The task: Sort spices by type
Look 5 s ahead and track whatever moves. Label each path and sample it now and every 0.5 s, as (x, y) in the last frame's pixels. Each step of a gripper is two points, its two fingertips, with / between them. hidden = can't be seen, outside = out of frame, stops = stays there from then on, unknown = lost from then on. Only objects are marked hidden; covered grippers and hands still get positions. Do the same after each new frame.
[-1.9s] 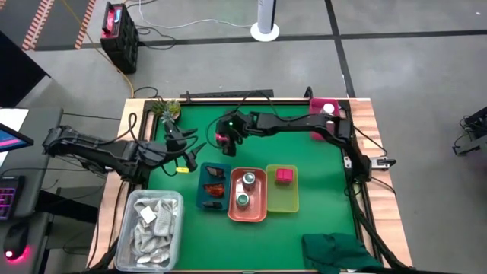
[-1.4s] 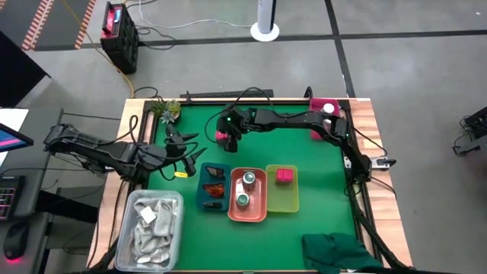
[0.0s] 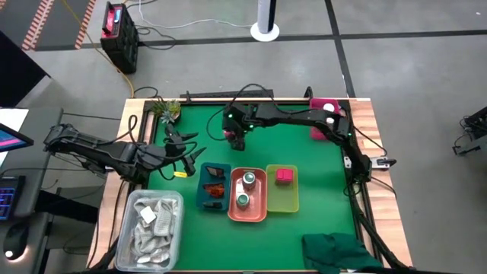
pink spice box: (231, 134) (259, 149) (279, 175) (283, 190) (280, 196) stops
robot's left gripper: (199, 134)/(206, 147) (199, 134)/(206, 147) (199, 133)/(206, 145) (204, 138)/(209, 151) (207, 141)/(211, 155) (197, 141)/(201, 155) (192, 147)/(195, 161) (187, 146)/(189, 159) (188, 159)/(187, 173) (187, 167)/(183, 182) (187, 174)/(181, 188)
robot's right gripper: (229, 140)/(231, 129) (256, 150)/(257, 139) (277, 188)/(278, 175) (281, 197)/(282, 185) (280, 198)/(281, 183) (293, 182)/(296, 166) (309, 168)/(310, 153) (327, 154)/(327, 139) (318, 155)/(319, 141) (315, 165)/(314, 150) (313, 172)/(310, 157)

